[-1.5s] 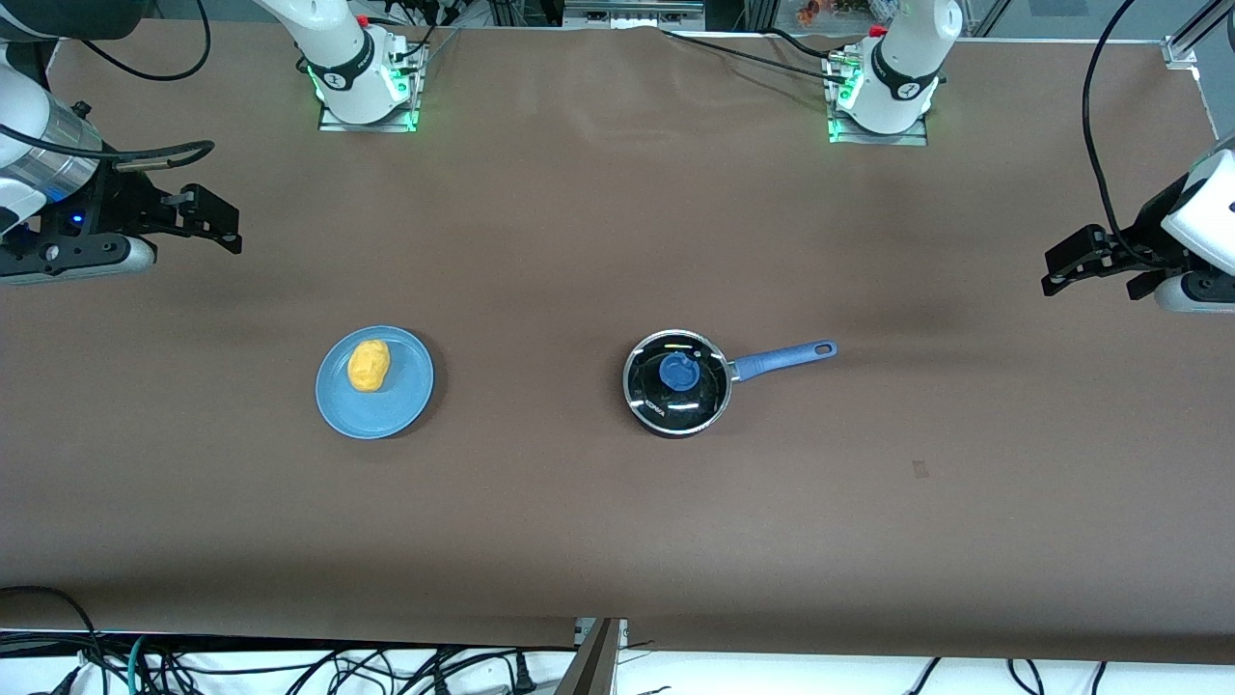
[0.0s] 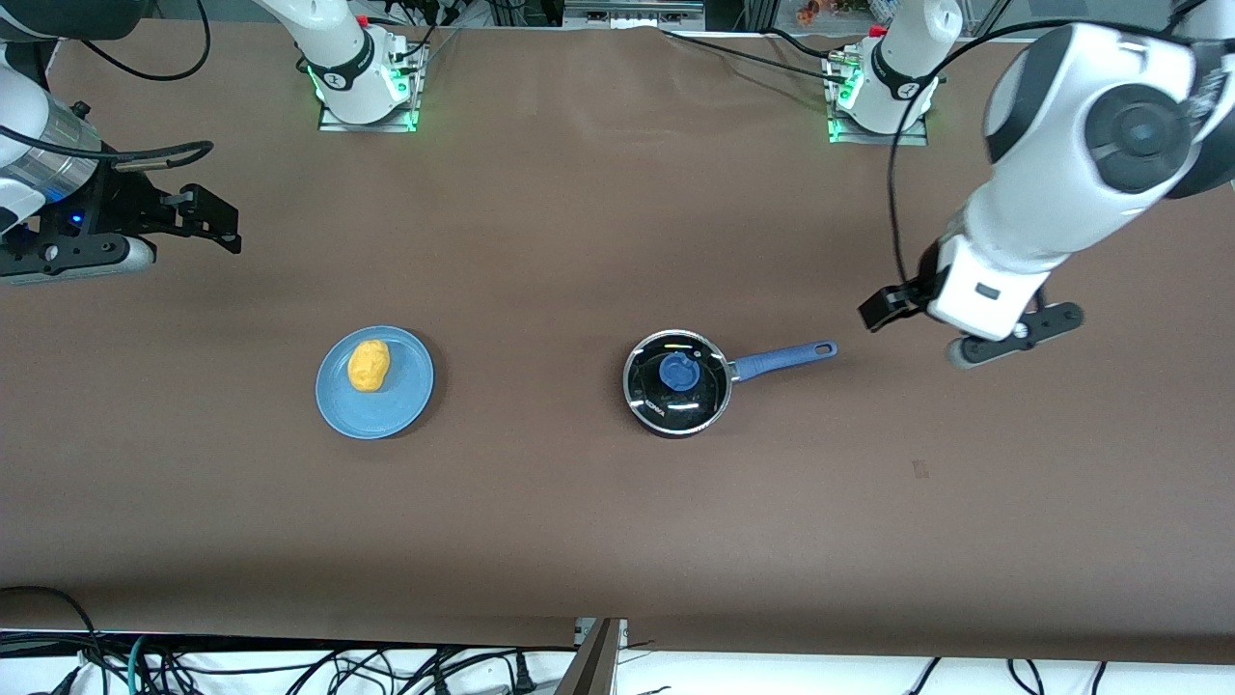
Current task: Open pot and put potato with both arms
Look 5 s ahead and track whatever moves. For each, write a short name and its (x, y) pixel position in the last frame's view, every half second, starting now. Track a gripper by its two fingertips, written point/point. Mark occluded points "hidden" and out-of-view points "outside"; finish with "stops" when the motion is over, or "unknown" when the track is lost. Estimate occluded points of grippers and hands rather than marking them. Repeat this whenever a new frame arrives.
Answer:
robot's left gripper: (869, 325)/(933, 302) (793, 364)/(847, 327) (731, 392)/(772, 348) (688, 403)/(721, 357) (671, 408)/(699, 362) (660, 409)/(688, 363) (660, 407)/(688, 362) (658, 395)/(687, 351) stops

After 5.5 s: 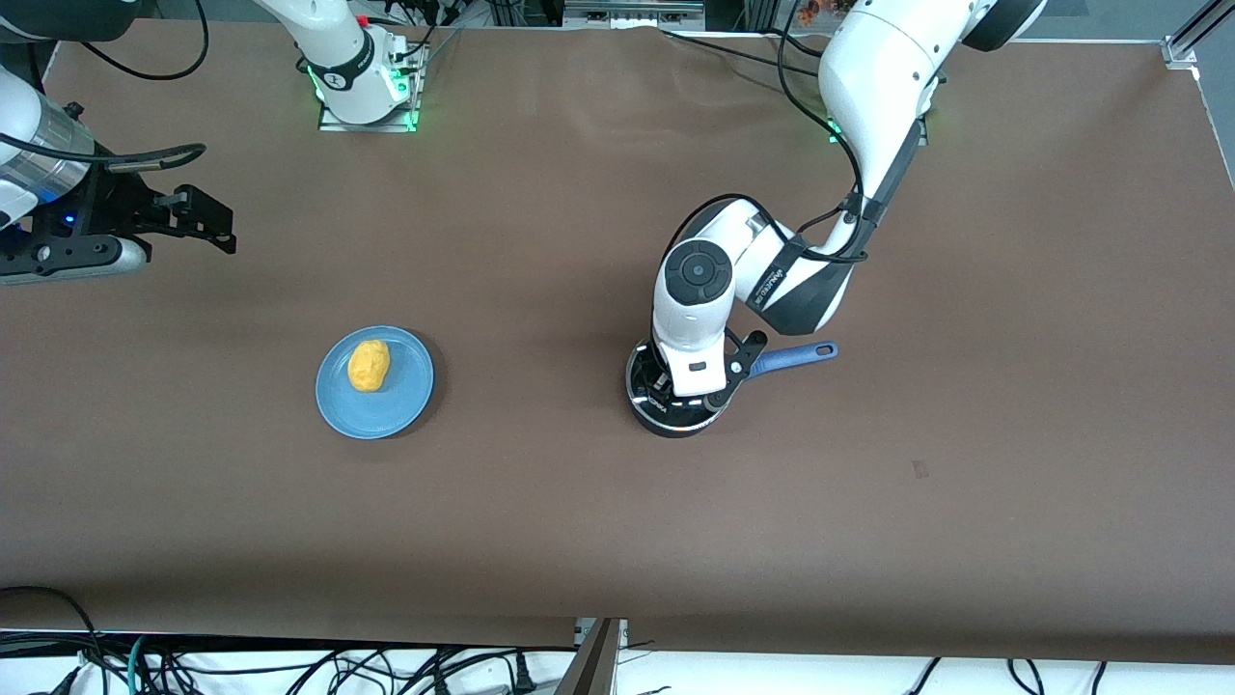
glass lid with blue knob: (679, 378) (692, 382) (727, 388) (818, 375) (941, 359) (969, 368) (987, 356) (957, 359) (942, 357) (930, 369) (929, 369)
yellow potato: (369, 365) (369, 365) (369, 365) (369, 365) (369, 365) (369, 365) (369, 365) (370, 365) (363, 371) (395, 363) (503, 346)
robot's left gripper: (668, 388)/(687, 361) (676, 389)/(694, 364) (710, 398)/(729, 371) (805, 383)/(830, 356) (927, 363)/(960, 342) (958, 369)/(992, 354) (972, 356)/(1005, 345) (944, 360)/(974, 351) (929, 357)/(957, 348) (918, 369)/(944, 362) (920, 369)/(946, 361)
robot's right gripper: (153, 255)/(230, 247) (153, 255)/(230, 247) (172, 271)/(246, 264) (208, 305)/(275, 299) (259, 347)/(316, 343) (337, 369)/(388, 370) (344, 365)/(392, 367) (351, 366)/(386, 367) (345, 371)/(377, 373) (370, 366)/(405, 370) (483, 336)/(516, 348)

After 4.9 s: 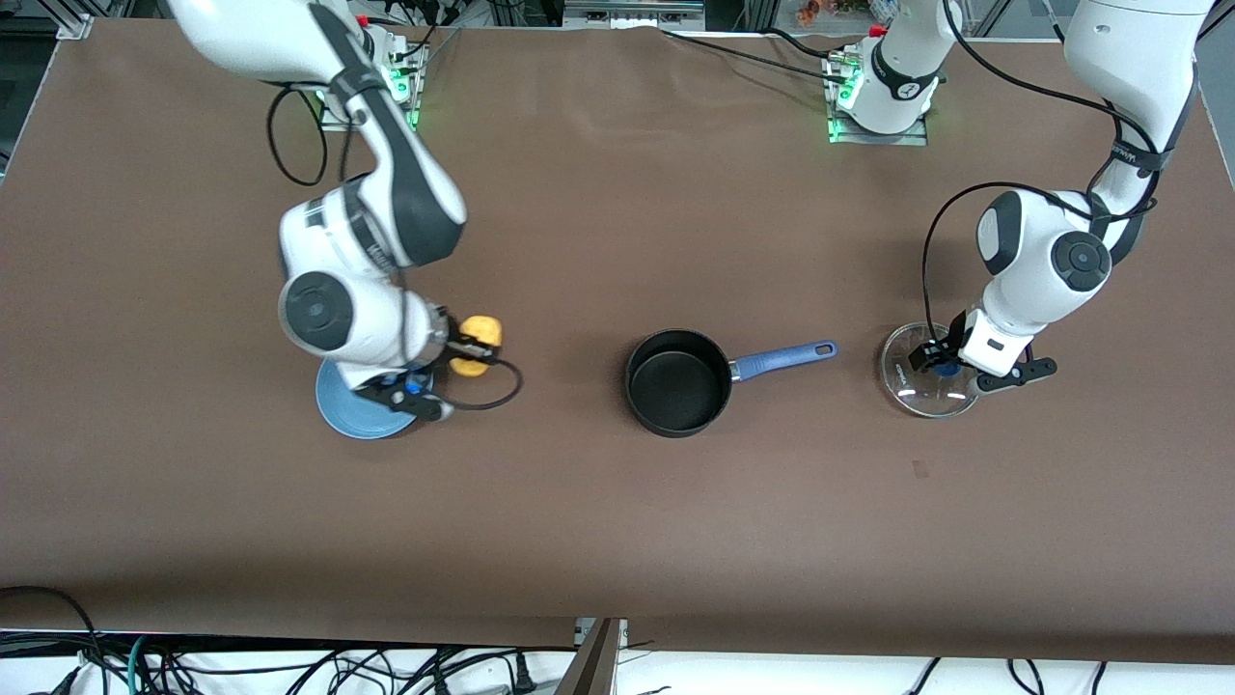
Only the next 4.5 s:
yellow potato: (475, 346) (624, 346) (638, 363) (652, 379) (660, 379) stops
robot's left gripper: (920, 369)/(947, 362) (915, 371)/(946, 362) (924, 374)/(966, 363) (944, 382)/(988, 370) (986, 376)/(1037, 362) (1021, 355)/(1078, 338) (1057, 304)/(1127, 284) (1063, 289)/(1133, 269) (1003, 271)/(1075, 255) (1012, 267)/(1088, 262)
robot's right gripper: (456, 341)/(489, 352) (606, 336)/(634, 354) (651, 361)/(676, 380) (639, 359)/(678, 389) (546, 373)/(594, 402) (354, 328)/(417, 342) (213, 237)/(282, 238) (144, 196)/(219, 193) (148, 207)/(224, 202) (155, 215)/(232, 209)

